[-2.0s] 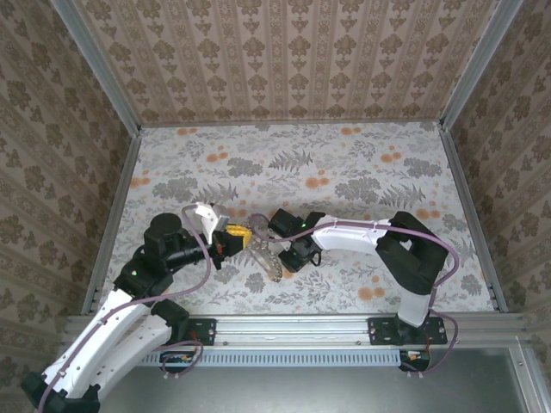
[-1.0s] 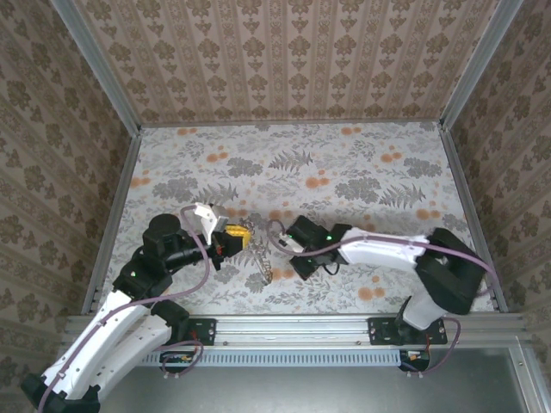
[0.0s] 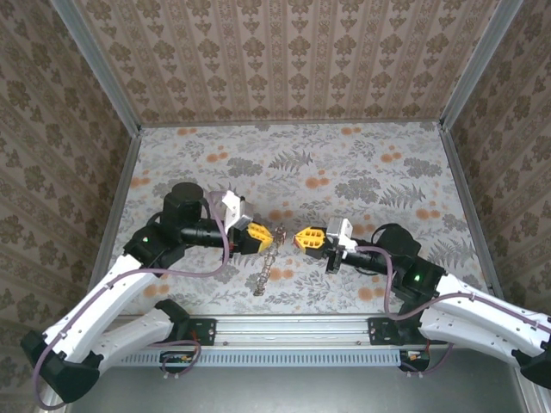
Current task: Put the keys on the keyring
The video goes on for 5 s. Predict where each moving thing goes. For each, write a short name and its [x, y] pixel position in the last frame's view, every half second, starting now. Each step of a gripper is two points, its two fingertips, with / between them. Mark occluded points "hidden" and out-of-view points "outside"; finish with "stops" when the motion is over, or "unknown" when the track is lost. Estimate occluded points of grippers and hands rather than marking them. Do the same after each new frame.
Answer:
key with red tag: [294, 244] [289, 244] [284, 245] [280, 246] [281, 247] [281, 247] [280, 246] [279, 245] stops
robot's right gripper: [296, 237]/[296, 237] [286, 242]/[287, 241] [285, 242]/[285, 241] [282, 243]/[282, 242] [282, 243]/[282, 242] [282, 243]/[282, 242] [282, 242]/[282, 241] [280, 241]/[281, 240] stops

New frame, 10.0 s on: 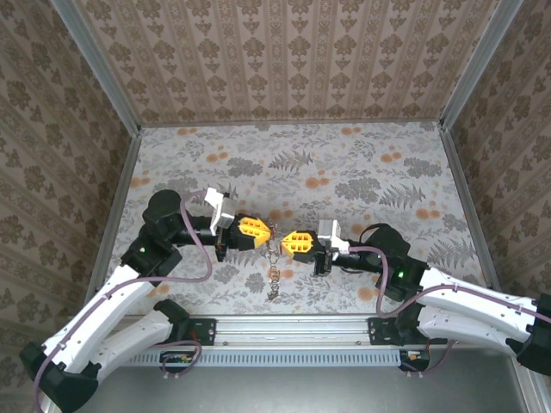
robot's right gripper: [282, 243]/[282, 242] [279, 242]/[279, 241] [277, 240]/[277, 239] [277, 239]/[277, 238] [277, 239]/[277, 238] [274, 241]/[275, 240] [274, 242]/[274, 241] [274, 243]/[274, 242] [271, 248]/[271, 247] stops

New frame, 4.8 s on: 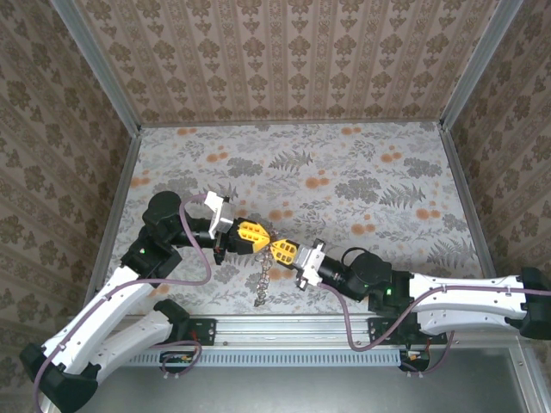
metal keyring plate with small rings: [266, 264] [265, 262] [264, 262] [262, 258] [261, 255] [266, 255] [271, 254] [273, 253] [271, 250] [271, 248] [275, 254]
key with red tag: [271, 250] [271, 250] [271, 250] [281, 246] [291, 244] [294, 248] [298, 252] [299, 259] [296, 269] [297, 273] [297, 274]
robot's left gripper: [268, 238]/[268, 238] [268, 238]/[268, 238] [267, 236]/[266, 236] [266, 229]/[266, 230] [265, 231]/[265, 231] [261, 225]/[261, 225] [268, 222]/[268, 222] [268, 226]/[268, 226] [268, 230]/[268, 230] [272, 228]/[272, 228] [270, 243]/[270, 244]
robot's right gripper: [271, 247]/[271, 246] [271, 248]/[272, 247] [272, 247]/[272, 246] [273, 252]/[273, 251] [298, 233]/[299, 232] [281, 257]/[281, 256] [299, 225]/[299, 224] [297, 247]/[299, 246] [291, 239]/[299, 227] [286, 243]/[290, 226] [300, 247]/[313, 230]

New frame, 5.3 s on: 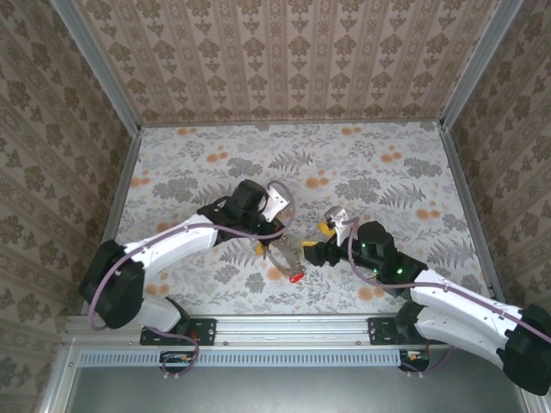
key with red tag: [297, 274] [306, 282] stops
robot's left gripper: [283, 230]/[284, 230] [287, 237]/[288, 238] [282, 228]/[288, 232] [282, 227]/[287, 231] [294, 232]/[299, 236] [302, 237]/[308, 241] [304, 241]/[308, 244] stops
robot's right gripper: [301, 242]/[317, 227] [317, 231]/[335, 223] [311, 235]/[328, 231] [306, 232]/[321, 228] [310, 233]/[324, 231] [322, 237]/[336, 238] [326, 233]/[340, 234] stops

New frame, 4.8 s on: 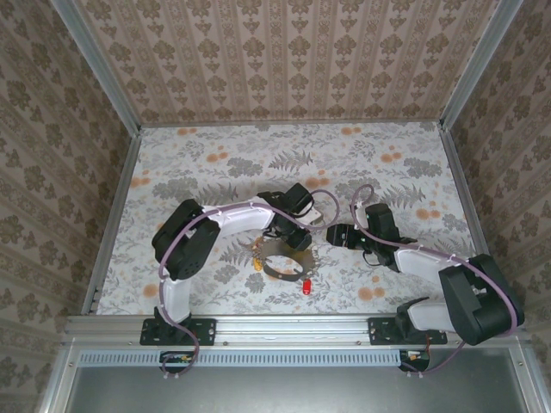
metal keyring plate with small rings: [286, 259] [286, 259] [283, 255] [277, 261] [275, 265] [278, 264] [289, 254] [290, 251] [278, 262] [280, 256] [280, 249]
robot's left gripper: [300, 242]/[305, 246] [301, 243]/[305, 247] [302, 244]/[302, 244] [298, 251]/[298, 252] [293, 255]/[293, 256] [297, 254]/[297, 255] [294, 245]/[294, 245] [286, 242]/[286, 243] [281, 247]/[281, 247] [280, 244]/[280, 245] [280, 237]/[281, 237]
robot's right gripper: [327, 232]/[341, 233] [328, 232]/[342, 233] [329, 231]/[343, 232] [329, 230]/[343, 231] [329, 229]/[343, 230] [329, 229]/[343, 230] [326, 229]/[339, 228] [302, 238]/[305, 230] [286, 245]/[287, 238] [289, 241]/[292, 234] [314, 224]/[330, 216]

